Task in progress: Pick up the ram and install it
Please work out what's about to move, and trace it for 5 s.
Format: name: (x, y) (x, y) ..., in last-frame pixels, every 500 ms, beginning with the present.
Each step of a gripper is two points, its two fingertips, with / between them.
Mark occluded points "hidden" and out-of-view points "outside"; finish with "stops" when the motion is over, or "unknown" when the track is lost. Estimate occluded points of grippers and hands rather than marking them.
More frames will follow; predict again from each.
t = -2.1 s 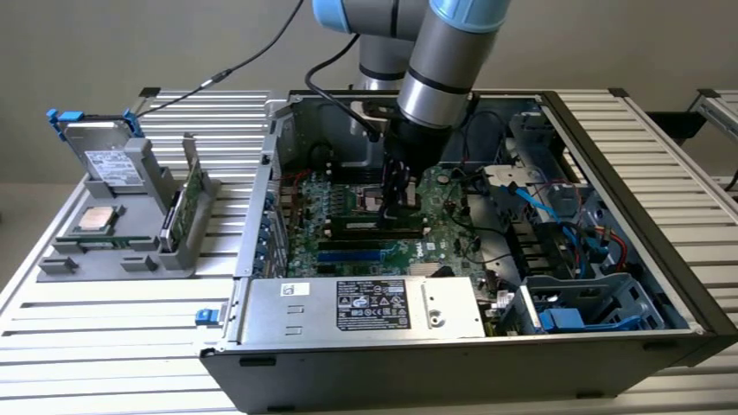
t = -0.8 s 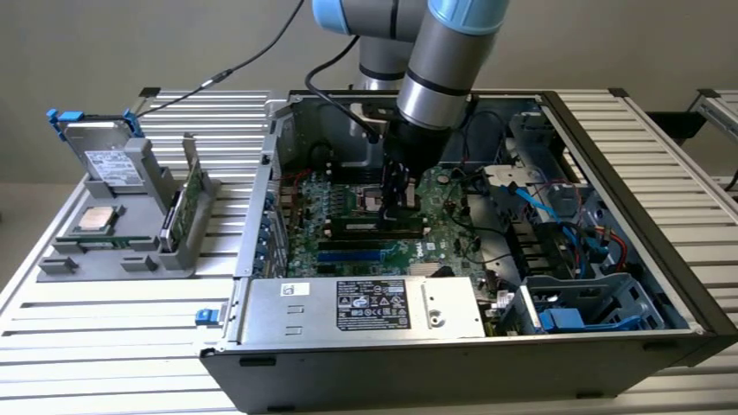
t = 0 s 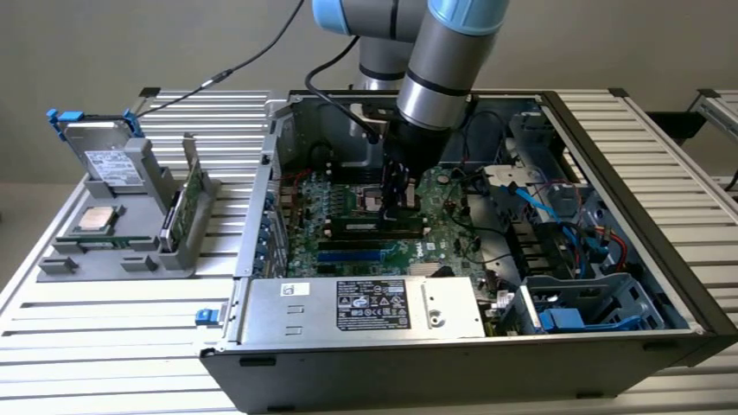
gripper: (382, 226)/(383, 227) (382, 226)/(383, 227) (383, 226)/(383, 227) (383, 226)/(384, 227) (383, 226)/(383, 227) (382, 226)/(383, 228) (381, 222)/(383, 232) (380, 214)/(384, 231) (380, 204)/(385, 223) (381, 205)/(384, 221) (382, 211)/(383, 217)

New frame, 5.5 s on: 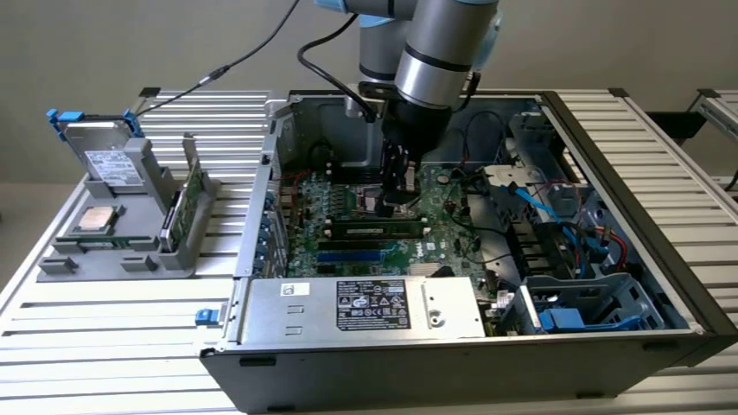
gripper: (383, 213)/(383, 214) (383, 213)/(383, 214) (383, 213)/(383, 214) (383, 213)/(383, 213) (386, 213)/(386, 213) (384, 215)/(384, 215) (386, 216)/(386, 217) (391, 217)/(391, 217) (397, 217)/(397, 217) (401, 218)/(401, 218) (402, 220)/(402, 220)

